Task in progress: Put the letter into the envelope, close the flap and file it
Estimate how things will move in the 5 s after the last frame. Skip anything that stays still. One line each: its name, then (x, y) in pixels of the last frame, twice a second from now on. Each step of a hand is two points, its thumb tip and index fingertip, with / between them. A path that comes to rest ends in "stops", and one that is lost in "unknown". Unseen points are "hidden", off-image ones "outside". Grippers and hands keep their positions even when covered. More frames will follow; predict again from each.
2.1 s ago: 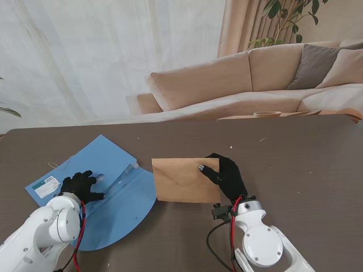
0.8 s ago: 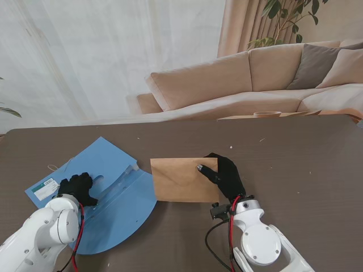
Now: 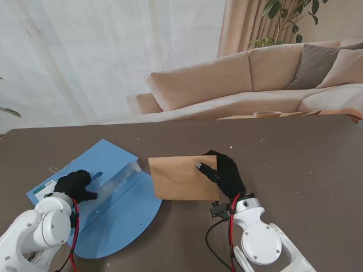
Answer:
brown paper envelope: (184, 178) (167, 165) (149, 164) (142, 161) (143, 158) (141, 160) (140, 163) (139, 161) (136, 162) (135, 161) (137, 159)
blue expanding file folder: (99, 199) (111, 201) (128, 201) (134, 200) (135, 199) (136, 199) (137, 198) (137, 195) (136, 193) stops
left hand: (98, 196)/(89, 181) (101, 188)/(90, 176) (112, 181)/(99, 171) (117, 178)/(105, 168) (120, 175)/(107, 168) (119, 174)/(106, 167) (117, 171)/(105, 165) (116, 167)/(104, 162) stops
right hand: (197, 164)/(199, 158) (176, 152)/(178, 146) (157, 151)/(157, 144) (153, 151)/(150, 145) (152, 151)/(147, 148) (149, 155)/(142, 153) (147, 162)/(140, 160) (150, 163)/(142, 162) (150, 167)/(141, 166) (149, 166)/(140, 165) (150, 160)/(141, 159)

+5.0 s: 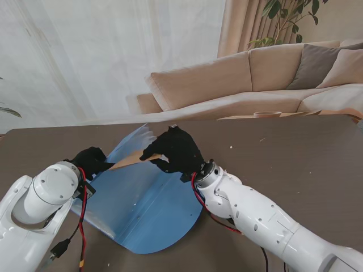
brown paper envelope: (137, 159) (136, 162) (136, 163) (132, 164) (130, 166) (126, 170) (124, 172) (124, 173) (127, 171) (137, 180) (144, 192)
blue expanding file folder: (136, 191) (138, 191) (139, 191) (144, 192) (147, 194) (147, 194) (148, 194) (152, 195) (156, 196) (161, 204) (161, 206)
left hand: (115, 165)/(104, 161) (117, 166)/(105, 161) (119, 165)/(107, 160) (125, 165)/(112, 160) (127, 166)/(114, 160) (128, 166)/(114, 161) (129, 166)/(115, 161) (132, 165)/(119, 160) (136, 165)/(121, 160) (147, 182)/(135, 175) (149, 194)/(144, 178)
right hand: (150, 160)/(141, 159) (150, 164)/(140, 163) (149, 166)/(140, 166) (145, 164)/(136, 165) (141, 162)/(132, 161) (143, 161)/(133, 155) (144, 165)/(139, 164) (138, 166)/(134, 170) (150, 159)/(143, 157) (184, 169)/(176, 163) (198, 192)/(188, 182)

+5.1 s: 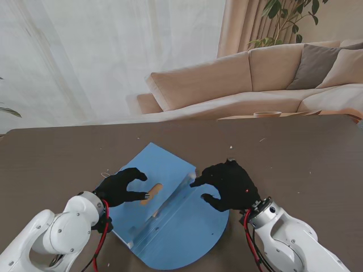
blue expanding file folder: (161, 206) (161, 206) (160, 206) (158, 200) (151, 191) (148, 188) stops
left hand: (149, 196)/(146, 179) (126, 213)/(133, 189) (128, 217)/(134, 193) (127, 219)/(133, 198) (125, 220)/(130, 207) (126, 222)/(130, 211) (126, 223)/(130, 212) (126, 223)/(130, 211) (126, 221)/(130, 210) (127, 218)/(134, 206) (130, 215)/(139, 204)
right hand: (201, 196)/(191, 185) (212, 248)/(182, 222) (212, 245)/(185, 228) (208, 228)/(188, 221) (187, 186)/(177, 186) (175, 173)/(162, 156) (169, 168)/(156, 141) (167, 166)/(163, 149) (165, 172)/(166, 166) (161, 180)/(158, 175) (159, 183)/(154, 177)

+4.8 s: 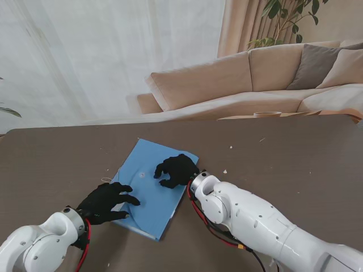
blue expanding file folder: (146, 188) (146, 188) (146, 188) (146, 188) (154, 192) (169, 198) (172, 200) stops
left hand: (129, 215)/(140, 204) (123, 210)/(128, 199) (111, 202)/(111, 190) (100, 194)/(94, 182) (111, 214)/(105, 204) (130, 233)/(127, 224) (132, 236)/(131, 228) (121, 220)/(122, 213) (129, 219)/(131, 204) (135, 219)/(136, 206) (138, 215)/(137, 207)
right hand: (160, 182)/(155, 177) (161, 186)/(155, 180) (163, 191)/(158, 185) (166, 196)/(160, 189) (173, 191)/(169, 184) (182, 192)/(178, 186) (178, 201)/(173, 196) (176, 203)/(170, 199) (177, 202)/(171, 199) (178, 202)/(172, 198) (181, 202)/(176, 198)

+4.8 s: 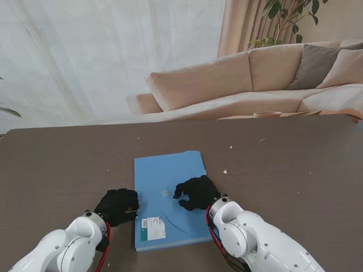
left hand: (137, 216)/(137, 207) (140, 213)/(138, 207) (150, 208)/(149, 204) (151, 207)/(155, 203) (153, 204)/(162, 200) (158, 198)/(166, 193) (157, 199)/(168, 195) (157, 201)/(167, 197) (157, 201)/(167, 197) (158, 199)/(169, 193) (161, 197)/(170, 191)
right hand: (179, 201)/(174, 197) (183, 203)/(180, 198) (182, 202)/(179, 198) (183, 200)/(177, 198) (183, 198)/(175, 197) (184, 196)/(175, 198) (184, 195)/(176, 194) (187, 195)/(181, 191) (193, 196)/(188, 190) stops

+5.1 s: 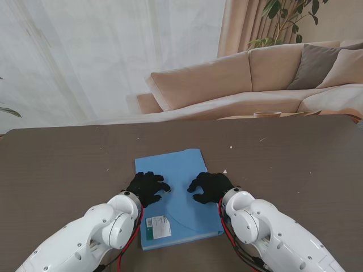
left hand: (161, 197)/(170, 190) (165, 196)/(170, 191) (171, 196)/(172, 191) (176, 199)/(176, 192) (173, 195)/(175, 189) (142, 199)/(146, 181) (123, 207)/(123, 191) (128, 211)/(128, 199) (140, 209)/(139, 201) (148, 201)/(150, 196) (155, 196)/(162, 191)

